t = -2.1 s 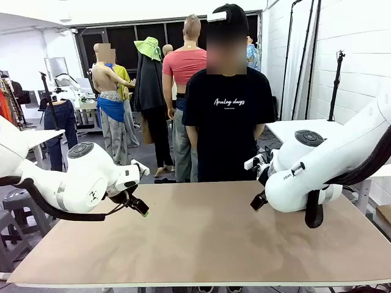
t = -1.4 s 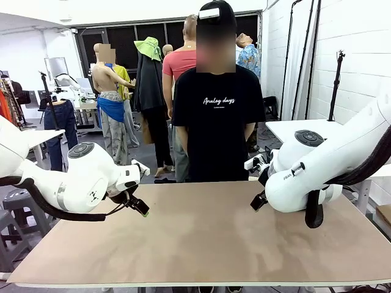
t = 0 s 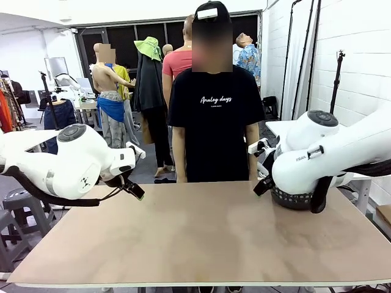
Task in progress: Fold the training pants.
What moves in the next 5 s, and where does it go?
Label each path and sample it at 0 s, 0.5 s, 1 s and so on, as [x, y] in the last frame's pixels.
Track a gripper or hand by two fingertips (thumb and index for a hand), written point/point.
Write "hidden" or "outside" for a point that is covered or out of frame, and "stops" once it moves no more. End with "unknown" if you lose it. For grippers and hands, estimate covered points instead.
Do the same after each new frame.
gray training pants: hidden [299, 172] [299, 172] [299, 172] [299, 172] [299, 172] [299, 172] [299, 163] [293, 103] [252, 88] [182, 100]
hand on the left: [186, 190]/[183, 197] [186, 190]/[183, 197] [197, 177]/[195, 184] [211, 161]/[209, 169] [225, 145]/[223, 153] [262, 151]/[260, 159] [305, 163]/[302, 170] [299, 145]/[297, 152] [293, 42]/[296, 53] outside outside
hand on the right: [250, 186]/[253, 195] [250, 185]/[253, 194] [250, 184]/[253, 193] [250, 183]/[253, 192] [250, 182]/[253, 191] [251, 180]/[255, 188] [253, 178]/[256, 185] [254, 177]/[257, 184] [263, 177]/[267, 183] outside [280, 89]/[287, 98]
robot's left gripper: [138, 197]/[121, 186] [134, 189]/[116, 178] [130, 181]/[112, 170] [130, 176]/[111, 164] [131, 172]/[112, 160] stops
robot's right gripper: [270, 183]/[253, 194] [277, 173]/[260, 185] [282, 160]/[265, 173] [286, 151]/[268, 163] stops

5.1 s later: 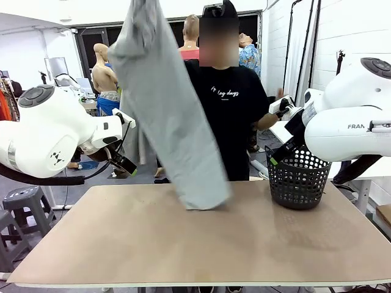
gray training pants: [166, 104] [183, 129] [200, 146] [207, 156] [213, 166] [209, 128] [210, 117] [208, 101] [203, 95] [207, 113] [213, 126]
hand on the left: outside [177, 54]/[177, 56] [187, 95]/[191, 100] [189, 106]/[194, 119] [190, 122]/[194, 133] [167, 62]/[169, 69] [153, 13]/[158, 19] outside [147, 16]/[146, 25] [165, 30]/[168, 34] [191, 49]/[199, 46]
hand on the right: [280, 89]/[287, 98] [224, 89]/[216, 98] [216, 118]/[210, 125] [230, 129]/[227, 136] [237, 131]/[237, 139] [241, 59]/[239, 67] [244, 9]/[239, 18] outside [248, 23]/[243, 31] [241, 31]/[236, 35] [231, 44]/[225, 42]

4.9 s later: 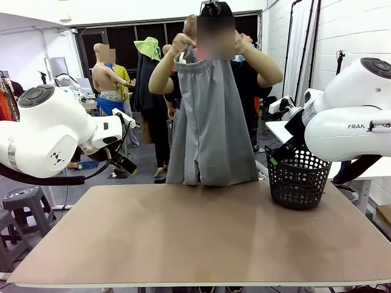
gray training pants: [212, 125] [218, 128] [215, 125] [213, 119] [206, 104] [198, 95] [195, 95] [193, 95] [186, 99] [189, 104] [197, 114]
hand on the left: [189, 48]/[197, 45] [199, 52]/[206, 49] [201, 49]/[206, 53] [200, 41]/[203, 49] [193, 12]/[192, 15] outside outside outside [171, 6]/[173, 9] [179, 19]/[183, 25] [194, 38]/[195, 48]
hand on the right: [233, 42]/[227, 40] [224, 52]/[217, 49] [221, 45]/[216, 47] [219, 47]/[216, 54] [223, 86]/[218, 93] [220, 117]/[215, 128] [224, 149]/[220, 159] [225, 170]/[221, 181] [228, 175]/[229, 185] [237, 177]/[240, 187] [250, 178]/[254, 186]

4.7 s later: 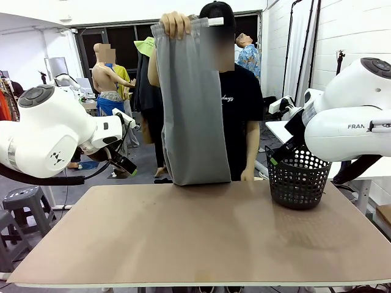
gray training pants: [191, 107] [200, 119] [208, 132] [212, 144] [213, 154] [210, 154] [208, 154] [209, 155] [210, 153] stops
hand on the left: [185, 24]/[189, 33] [200, 47]/[199, 58] [209, 67]/[207, 79] [213, 84]/[213, 96] [213, 99]/[213, 110] [208, 98]/[209, 108] [205, 98]/[205, 109] [206, 99]/[206, 110] [208, 98]/[209, 108] [211, 97]/[211, 107] [211, 96]/[212, 107]
hand on the right: [242, 179]/[246, 187] [256, 177]/[260, 185] [261, 176]/[265, 184] [262, 176]/[266, 184] [263, 175]/[267, 184] [260, 176]/[264, 184] [256, 176]/[260, 184] [254, 176]/[257, 183] stops
robot's left gripper: [131, 172]/[112, 160] [131, 172]/[112, 160] [131, 172]/[112, 160] [131, 172]/[112, 160] [131, 172]/[112, 160] [131, 172]/[112, 160] [129, 178]/[115, 163] [125, 174]/[118, 157] [125, 174]/[118, 157] [128, 177]/[122, 160] [138, 176]/[132, 161]
robot's right gripper: [288, 149]/[269, 161] [288, 149]/[269, 161] [288, 149]/[269, 161] [288, 149]/[269, 161] [288, 149]/[269, 161] [288, 149]/[269, 161] [287, 152]/[275, 167] [280, 150]/[279, 168] [281, 149]/[279, 168] [270, 155]/[272, 171] [260, 154]/[265, 168]

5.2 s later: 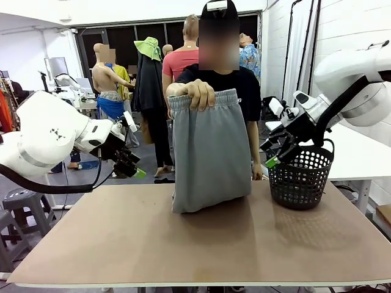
gray training pants: [211, 151] [211, 152] [212, 153] [213, 154] [214, 154] [215, 155] [216, 156] [217, 156] stops
hand on the left: [210, 96]/[211, 106] [211, 96]/[211, 107] [212, 97]/[213, 108] [214, 98]/[214, 109] [216, 99]/[215, 110] [217, 101]/[217, 112] [219, 102]/[218, 113] [221, 103]/[220, 115] [223, 104]/[223, 116] stops
robot's left gripper: [141, 175]/[136, 160] [145, 172]/[142, 156] [147, 168]/[144, 153] [157, 168]/[156, 153] [162, 167]/[161, 151] [168, 163]/[168, 147] [174, 155]/[173, 140] [185, 152]/[183, 138] [191, 148]/[188, 134] [197, 148]/[194, 135] [202, 146]/[199, 133]
robot's right gripper: [257, 150]/[262, 164] [255, 150]/[260, 165] [251, 147]/[255, 161] [245, 149]/[252, 161] [240, 140]/[247, 154] [239, 141]/[246, 155] [237, 134]/[244, 149] [236, 130]/[242, 145] [234, 130]/[240, 145] [231, 130]/[237, 145] [229, 130]/[235, 144]

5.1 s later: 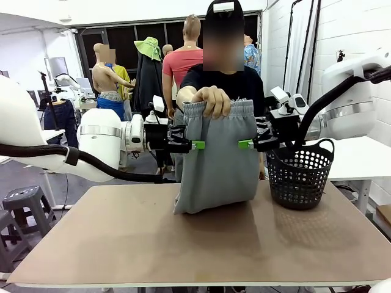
hand on the left: [226, 104]/[225, 115] [228, 102]/[228, 113] [229, 101]/[230, 112] [228, 101]/[231, 109] [226, 101]/[232, 106] [220, 101]/[232, 98] [209, 127]/[216, 128] [198, 153]/[200, 158] [186, 179]/[185, 189] [187, 181]/[186, 191] [189, 184]/[187, 193]
robot's left gripper: [203, 144]/[201, 133] [209, 140]/[208, 134] [207, 136]/[207, 135] stops
robot's right gripper: [229, 131]/[234, 144] [228, 133]/[231, 140] [228, 136]/[228, 137] stops

